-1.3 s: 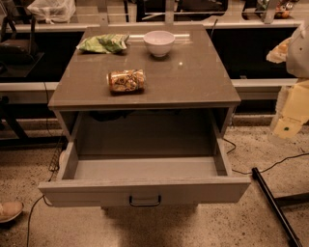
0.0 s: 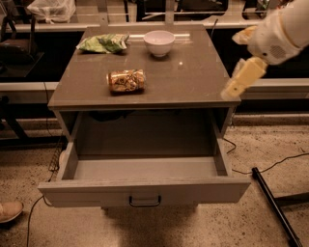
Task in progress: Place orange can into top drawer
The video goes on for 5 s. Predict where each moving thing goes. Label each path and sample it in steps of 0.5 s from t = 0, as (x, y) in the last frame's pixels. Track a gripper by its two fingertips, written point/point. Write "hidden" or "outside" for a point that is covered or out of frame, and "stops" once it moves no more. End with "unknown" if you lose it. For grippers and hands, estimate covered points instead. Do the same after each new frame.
robot gripper: (226, 98)/(231, 81) (200, 85)/(202, 72) (187, 82)/(189, 69) (167, 81)/(167, 68) (152, 84)/(152, 71) (143, 89)/(142, 75) (142, 95)/(141, 79) (141, 98)/(140, 80) (138, 98)/(136, 78) (135, 95)/(132, 76) (131, 92)/(129, 78)

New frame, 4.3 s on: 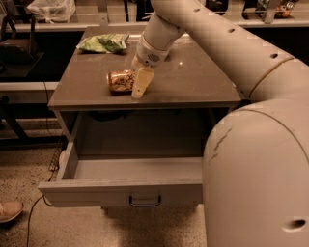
orange can: (126, 81) (122, 83) (116, 86) (122, 78) (128, 80) (133, 91) (137, 113) (138, 128) (136, 138) (134, 145) (136, 148)
robot gripper: (136, 96)/(133, 76) (133, 93)/(130, 78) (127, 94)/(124, 80) (134, 88)/(130, 73) (140, 90)/(136, 75) (144, 102)/(141, 86) (147, 124)/(144, 106) (148, 138)/(145, 121) (145, 148)/(143, 133) (141, 155)/(141, 140) (141, 157)/(141, 143)

